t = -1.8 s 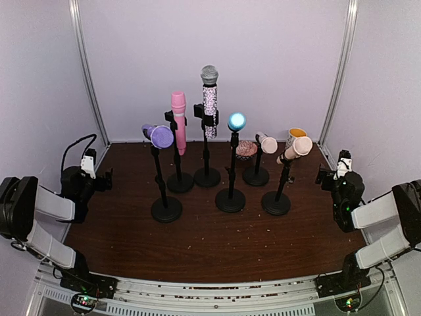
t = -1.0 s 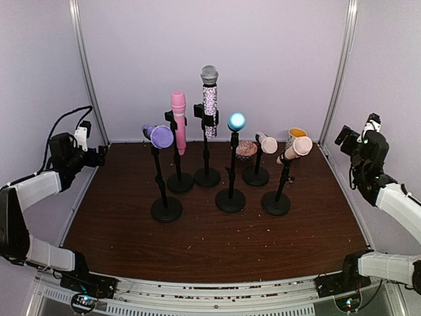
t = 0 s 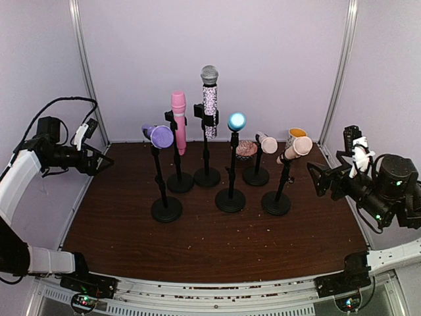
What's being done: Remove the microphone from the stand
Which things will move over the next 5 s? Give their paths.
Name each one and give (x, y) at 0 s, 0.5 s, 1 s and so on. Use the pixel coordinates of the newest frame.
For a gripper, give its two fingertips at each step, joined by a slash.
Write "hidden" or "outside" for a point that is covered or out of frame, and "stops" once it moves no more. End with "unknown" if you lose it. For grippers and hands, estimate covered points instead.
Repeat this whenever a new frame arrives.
purple microphone: (158, 135) (158, 135) (158, 135) (158, 135) (158, 135) (158, 135) (161, 133) (158, 135) (160, 137) (167, 142) (195, 103)
black microphone stand: (162, 184) (162, 184) (162, 184) (162, 184) (162, 184) (162, 184) (163, 183) (159, 185) (160, 191) (160, 190) (151, 182)
left gripper: (114, 161)/(113, 163) (111, 155)/(118, 165) (112, 154)/(120, 167) (121, 152)/(128, 163) (139, 148)/(142, 156) (153, 147)/(153, 153) (159, 146)/(158, 152) (157, 150)/(157, 154) (160, 153)/(160, 158) (159, 152)/(159, 157) (153, 144)/(153, 147)
right gripper: (308, 163)/(319, 195) (210, 171)/(221, 199) (151, 156)/(163, 183) (142, 142)/(156, 160) (145, 139)/(163, 149) (145, 136)/(164, 145) (148, 134)/(166, 143) (144, 136)/(164, 144) (146, 139)/(166, 146) (152, 146)/(174, 149) (181, 109)/(202, 115)

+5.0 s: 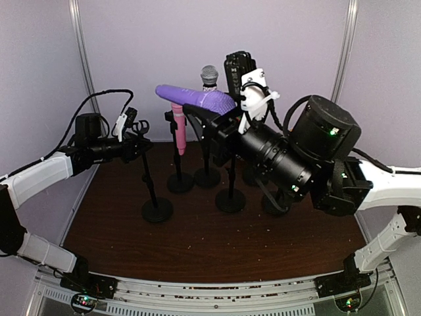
purple microphone: (197, 99) (303, 80) (317, 127) (311, 154) (303, 157) (301, 155) (300, 163) (297, 184) (295, 193) (295, 192) hidden
black microphone stand: (150, 182) (153, 191) stops
peach microphone: hidden (296, 149) (296, 149) (296, 149) (296, 149) (296, 149) (297, 153) (299, 163) (300, 169) stops
black microphone stand: (280, 188) (280, 188) (280, 188) (280, 188) (280, 188) (280, 188) (280, 192) (281, 203) (281, 209) stops
left gripper: (153, 143)/(152, 146) (159, 153)/(158, 157) (155, 148)/(156, 163) (146, 153)/(147, 174) (134, 154)/(138, 173) (129, 150)/(134, 167) (127, 147)/(132, 165) (125, 147)/(131, 165) (124, 151)/(130, 167) (125, 160)/(129, 172) (130, 170)/(132, 178)
right gripper: (184, 106)/(204, 112) (295, 75)/(310, 80) (313, 123)/(322, 127) (314, 147)/(320, 154) (309, 147)/(316, 156) (309, 145)/(315, 155) (309, 152)/(316, 162) (311, 172)/(320, 182) (311, 161)/(327, 181) (303, 115)/(311, 136) (232, 144)/(241, 166)

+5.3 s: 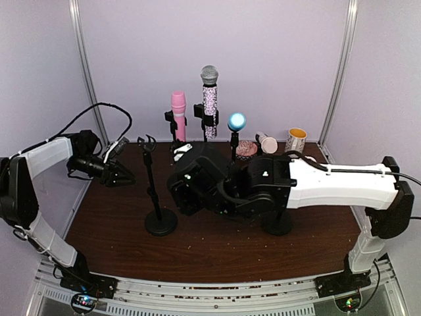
left gripper: (135, 177)/(136, 182) (140, 174)/(137, 186) (146, 179)/(141, 186) (149, 183)/(145, 189) (152, 188)/(149, 192) (152, 186)/(149, 191) (153, 188)/(151, 192) stops
right gripper: (171, 188)/(185, 213) (181, 199)/(194, 220) (187, 190)/(198, 211) (192, 184)/(202, 208) (196, 178)/(206, 205) (196, 178)/(207, 205) (200, 180)/(209, 204) (202, 180)/(210, 204) (202, 182)/(210, 205) (198, 186)/(207, 209) (177, 202)/(189, 223)

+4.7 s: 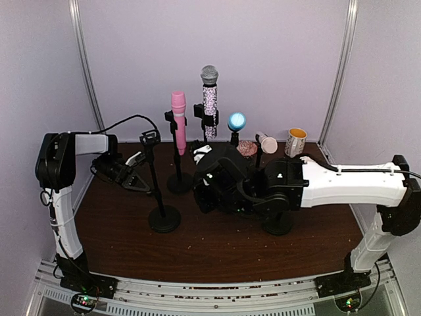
black microphone stand: (158, 191) (158, 191) (158, 191) (158, 191) (158, 191) (158, 191) (158, 191) (159, 192) (161, 199) (162, 204) (162, 204)
left gripper: (152, 190)/(149, 192) (153, 191)/(149, 194) (152, 190)/(149, 194) (126, 176)/(124, 192) (152, 191)/(143, 206) (152, 191)/(147, 204) (152, 190)/(150, 200) (153, 190)/(152, 196) (152, 187)/(153, 195) (149, 172)/(154, 194) (153, 175)/(156, 197)
right gripper: (195, 189)/(204, 212) (161, 214)/(175, 233) (160, 211)/(173, 229) (186, 204)/(194, 223) (207, 195)/(213, 218) (210, 192)/(215, 217) (212, 191)/(216, 217) (212, 191)/(216, 217) (212, 192)/(216, 217) (212, 191)/(216, 216) (216, 186)/(219, 212)

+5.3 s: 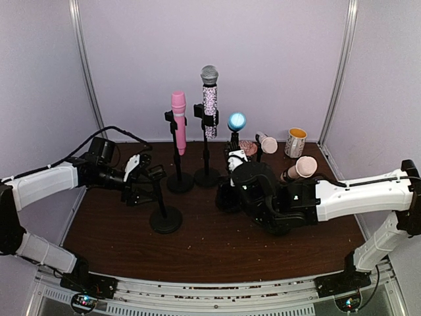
black microphone stand: (162, 204) (162, 202) (144, 178) (124, 153) stops
peach microphone: (300, 169) (300, 169) (300, 169) (300, 169) (297, 170) (299, 169) (300, 169) (300, 169) (299, 169) (296, 170) (271, 175)
black microphone stand: (281, 209) (281, 209) (281, 209) (281, 209) (281, 209) (281, 209) (282, 210) (283, 212) (283, 213) (280, 214) (256, 220)
left gripper: (157, 181)/(158, 199) (163, 179)/(162, 188) (144, 157)/(143, 162) (123, 130)/(122, 135) (125, 132)/(122, 138) (120, 130)/(117, 138) (117, 128)/(115, 139) (117, 130)/(117, 141) (121, 133)/(125, 141) (125, 134)/(131, 148) (127, 144)/(131, 161)
right gripper: (219, 182)/(221, 209) (224, 175)/(228, 202) (229, 163)/(233, 192) (235, 150)/(239, 181) (268, 149)/(274, 176) (303, 152)/(308, 177) (302, 159)/(307, 180) (286, 164)/(292, 182) (291, 160)/(295, 178) (291, 158)/(295, 176) (264, 164)/(270, 182)

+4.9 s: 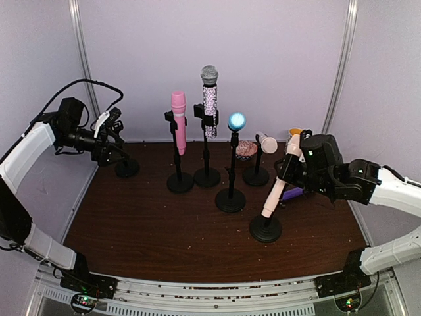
peach microphone: (284, 174) (236, 179) (214, 176) (214, 176) (214, 176) (214, 177) (212, 176) (194, 169) (189, 156) (189, 145) (189, 138)
black microphone stand: (268, 219) (221, 225) (206, 220) (206, 220) (206, 220) (206, 220) (206, 221) (202, 212) (191, 204) (180, 198) (174, 195)
left gripper: (124, 141)/(129, 157) (135, 153)/(137, 173) (154, 150)/(156, 174) (173, 168)/(170, 194) (191, 170)/(187, 194) (196, 175)/(193, 195) (184, 169)/(184, 190) (174, 175)/(176, 191) (171, 173)/(174, 188) (172, 169)/(174, 184) (173, 167)/(175, 182)
right gripper: (276, 163)/(282, 180) (230, 169)/(235, 188) (212, 156)/(221, 174) (218, 177)/(233, 201) (206, 178)/(223, 199) (207, 177)/(225, 198) (202, 178)/(217, 202) (184, 172)/(198, 186) (179, 158)/(193, 168) (181, 144)/(195, 153) (182, 136)/(195, 145)

